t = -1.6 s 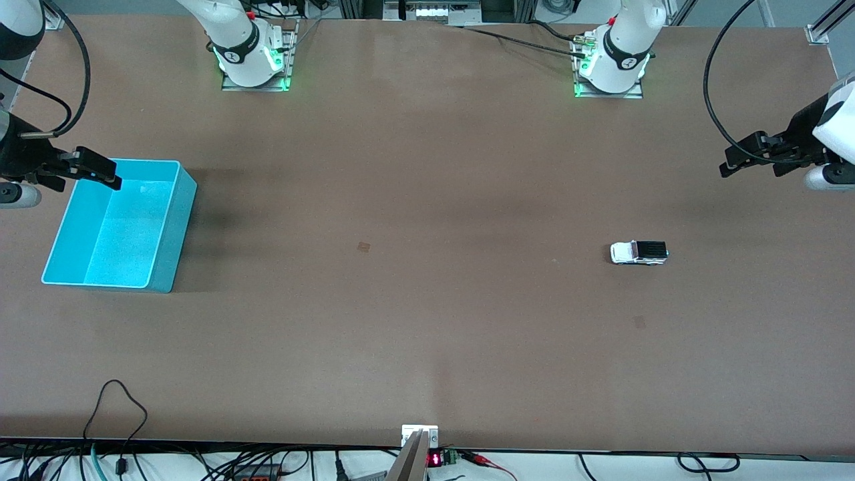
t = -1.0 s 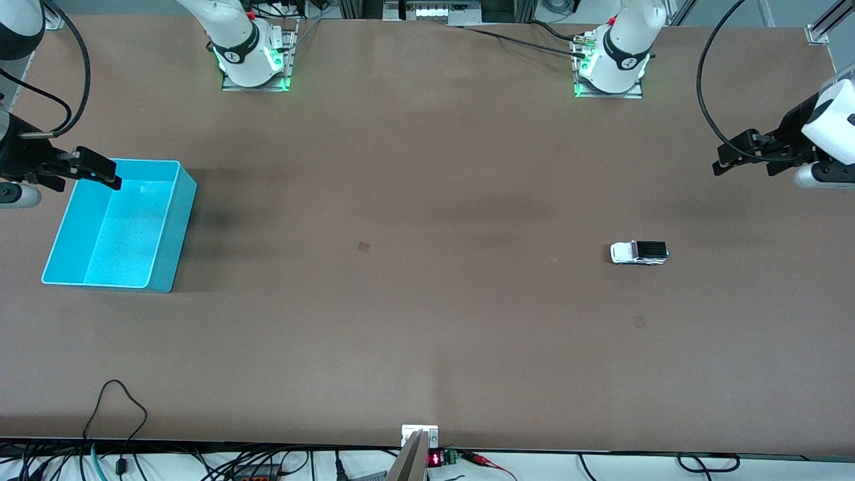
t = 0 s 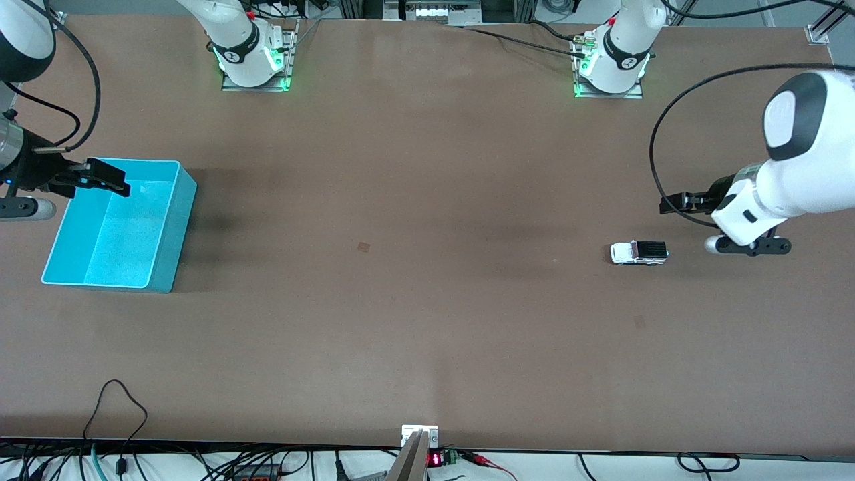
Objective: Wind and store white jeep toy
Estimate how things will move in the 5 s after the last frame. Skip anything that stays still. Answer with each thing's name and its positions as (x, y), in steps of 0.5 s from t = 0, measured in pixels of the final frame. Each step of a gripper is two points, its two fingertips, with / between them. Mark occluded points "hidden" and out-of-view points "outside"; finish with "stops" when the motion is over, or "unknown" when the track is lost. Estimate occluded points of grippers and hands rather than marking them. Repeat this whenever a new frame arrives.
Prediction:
robot's left gripper: (663, 208)/(704, 209) (644, 224)/(682, 229) (649, 217)/(682, 239) (657, 225)/(676, 258) (652, 234)/(662, 268) (648, 232)/(656, 266) (646, 234)/(652, 267) (643, 235)/(648, 266) (643, 243)/(646, 261) stops
robot's right gripper: (78, 194)/(127, 192) (102, 204)/(147, 202) (111, 205)/(155, 203) stops

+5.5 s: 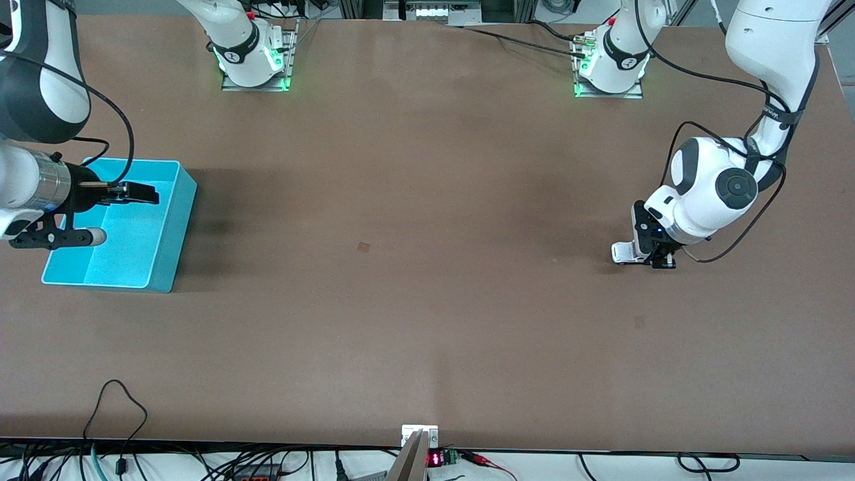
white toy jeep: (640, 253) (639, 251) (644, 252) (653, 253) (664, 253) (677, 253) (688, 253) (701, 253) (700, 253) (680, 253) (635, 251)
robot's left gripper: (644, 243)/(647, 261) (643, 242)/(645, 260) (645, 242)/(648, 260) (657, 242)/(661, 260) (669, 243)/(672, 260) (681, 243)/(684, 261) (691, 243)/(695, 261) (707, 244)/(710, 262) (702, 240)/(705, 263) (717, 225)/(719, 262) (714, 219)/(714, 257)

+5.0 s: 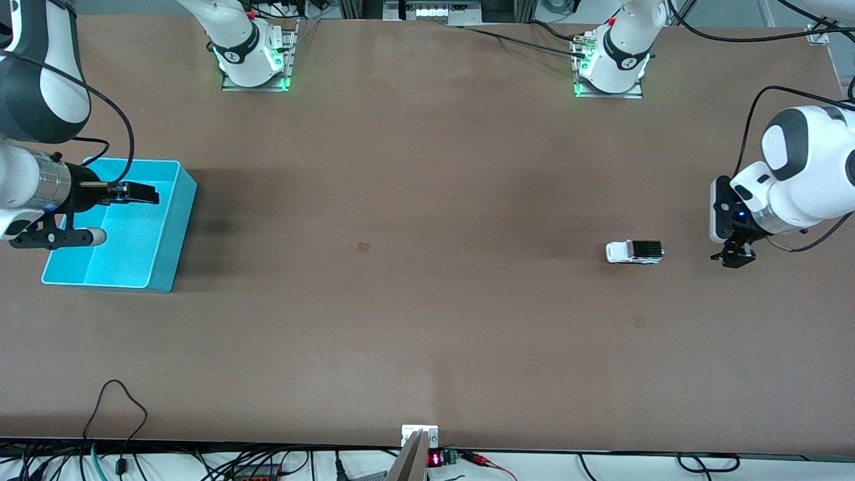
white toy jeep: (635, 251) (575, 250) (511, 250) (446, 249) (393, 248) (349, 247) (328, 247) stops
robot's left gripper: (714, 219)/(714, 257) (701, 220)/(700, 257) (676, 220)/(675, 258) (652, 219)/(653, 257) (636, 219)/(648, 257) (636, 234)/(669, 263) (667, 245)/(711, 261) (708, 237)/(755, 244) (723, 206)/(772, 206) (727, 192)/(776, 192) (726, 190)/(776, 189)
robot's right gripper: (113, 201)/(157, 199) (113, 201)/(157, 199) (113, 201)/(157, 199) (113, 201)/(157, 199) (114, 200)/(157, 198) (116, 201)/(158, 192) (144, 203)/(183, 183) (194, 221)/(223, 190) (273, 226)/(286, 189) (304, 244)/(308, 208) (321, 247)/(322, 213)

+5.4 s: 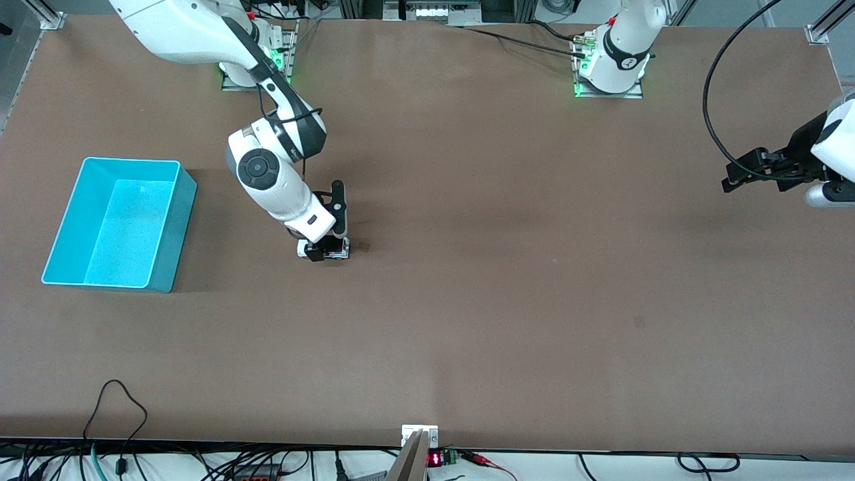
white toy jeep: (323, 247) (323, 247) (322, 247) (299, 258) (218, 250) (146, 237) (114, 228) (122, 222) (130, 215) (136, 211) (139, 206)
robot's right gripper: (326, 252)/(325, 219) (328, 256)/(327, 224) (329, 252)/(329, 235) (302, 266)/(307, 247) (209, 252)/(227, 237) (136, 236)/(158, 227) (103, 229)/(125, 225) (113, 224)/(134, 221) (120, 217)/(140, 216) (127, 213)/(146, 212) (131, 211)/(150, 210)

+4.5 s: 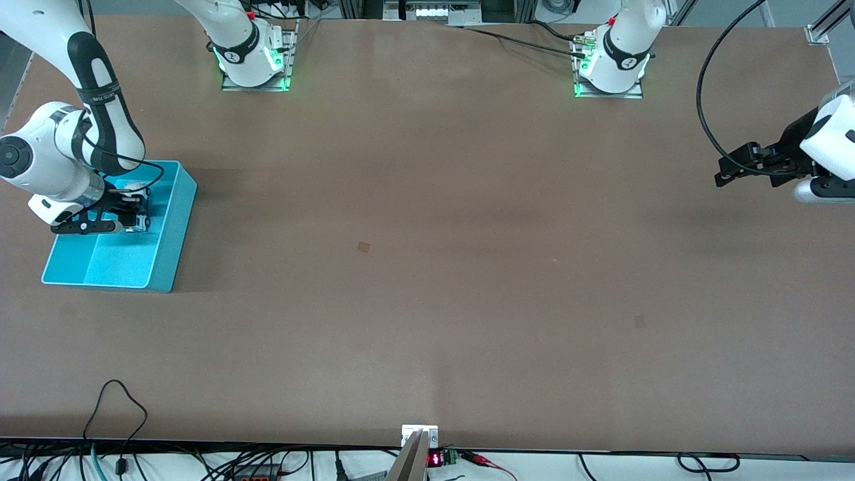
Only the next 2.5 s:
robot's right gripper: (127, 213)/(146, 212) (131, 211)/(150, 210) (132, 210)/(154, 209) (124, 212)/(159, 210) (86, 227)/(126, 223) (59, 229)/(107, 220)

